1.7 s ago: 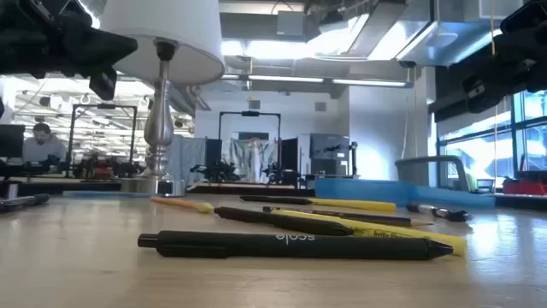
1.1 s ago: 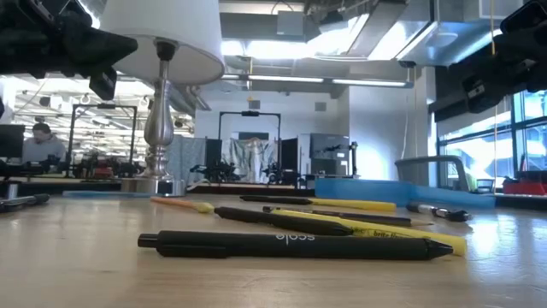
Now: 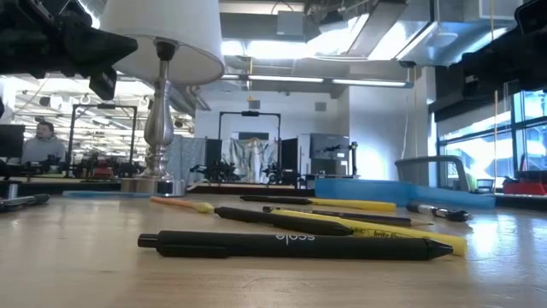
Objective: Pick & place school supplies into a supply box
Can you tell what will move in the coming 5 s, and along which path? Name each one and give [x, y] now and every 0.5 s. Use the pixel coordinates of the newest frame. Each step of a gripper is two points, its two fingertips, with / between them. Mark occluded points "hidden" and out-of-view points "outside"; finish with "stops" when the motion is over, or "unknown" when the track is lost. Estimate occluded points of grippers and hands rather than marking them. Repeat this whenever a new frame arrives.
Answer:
black and white pen: [438, 212] [438, 212] [438, 212] [438, 212] [438, 212] [440, 212] [442, 212] [438, 203] [405, 159] hidden hidden
robot's left gripper: [137, 47]/[136, 47] [137, 47]/[136, 47] [133, 51]/[133, 51] [94, 36]/[94, 36] [130, 58]/[129, 57] [142, 67]/[142, 67] [141, 66]/[141, 66] [142, 66]/[141, 66] [145, 69]/[145, 69] [148, 49]/[148, 49] [148, 50]/[148, 50]
robot's right gripper: [491, 49]/[463, 61] [469, 38]/[448, 54] [418, 35]/[418, 54] [422, 117]/[435, 130] [424, 170]/[441, 176] [433, 211]/[452, 215] [436, 220]/[455, 222] [446, 217]/[451, 217] [417, 164]/[421, 166] [381, 154]/[384, 155] [378, 187]/[382, 188]

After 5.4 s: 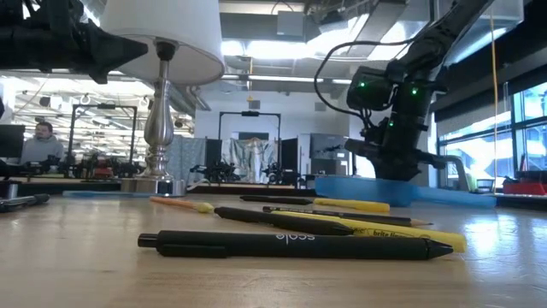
yellow highlighter: [352, 204] [352, 204] [352, 204] [352, 204] [351, 198] [342, 166] [334, 134] [350, 162] hidden hidden hidden
robot's right gripper: [380, 198]/[386, 199] [369, 180]/[379, 181] [348, 150]/[356, 155] [359, 179]/[366, 182] [368, 210]/[377, 210] [377, 208]/[380, 209] [354, 138]/[358, 141] [358, 168]/[364, 169] [365, 197]/[371, 197] [360, 194]/[374, 194] [291, 139]/[303, 146]

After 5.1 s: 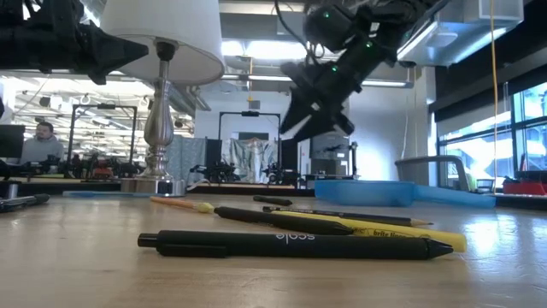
black pen: [273, 200] [273, 200] [269, 200] [263, 199] [265, 192] [291, 159] [358, 162] hidden hidden hidden hidden
robot's right gripper: [279, 133]/[291, 142] [273, 176]/[285, 181] [276, 203]/[287, 205] [284, 206]/[286, 206] [286, 202]/[288, 203] [319, 143]/[321, 143] [371, 165]/[374, 165] [372, 181]/[375, 182] [373, 195]/[376, 195] [373, 194]/[382, 194] [415, 146]/[408, 150]

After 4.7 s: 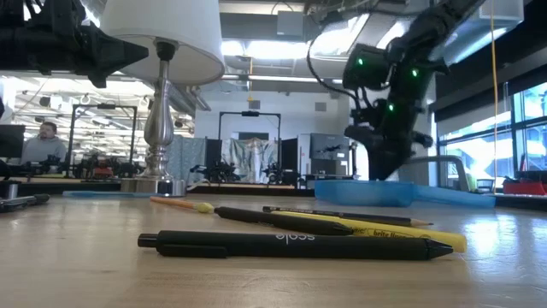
light wooden pencil: hidden hidden hidden hidden hidden [539, 238] [524, 235] [509, 232] [509, 235] [516, 240] [516, 240]
robot's right gripper: [372, 180]/[380, 179] [471, 140]/[456, 145] outside/[530, 172] outside outside outside outside outside [529, 165]/[523, 167] outside outside

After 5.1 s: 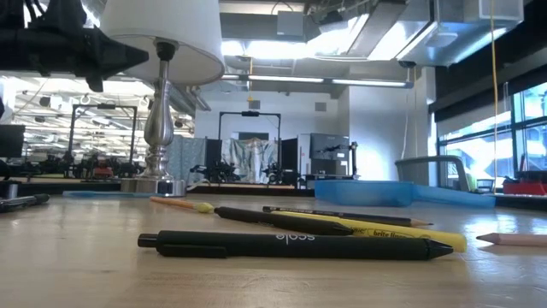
light wooden pencil: [516, 240] [513, 236] [509, 234] [492, 231] [475, 228] [474, 228] [473, 228] [458, 212] [420, 174] [383, 135] [382, 165]
robot's right gripper: outside outside outside outside outside outside outside [522, 212]/[519, 212] [410, 91]/[411, 93] [367, 138]/[370, 139] [367, 171]/[369, 171]

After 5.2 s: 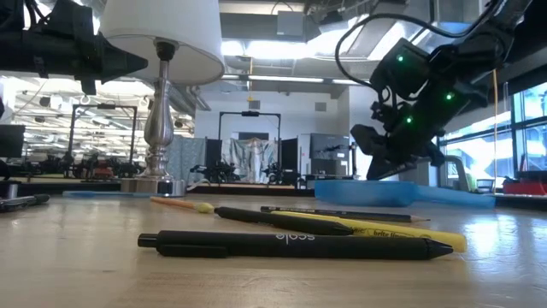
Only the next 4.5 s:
light wooden pencil: [382, 176] [375, 184] [375, 185] [375, 185] [375, 185] [374, 185] [364, 185] [360, 185] stops
robot's right gripper: [368, 179]/[372, 180] [367, 180]/[372, 180] [354, 168]/[365, 174] [418, 173]/[429, 179] [408, 172]/[420, 178] [395, 186]/[407, 192] [379, 177]/[390, 184] [365, 167]/[376, 175] stops

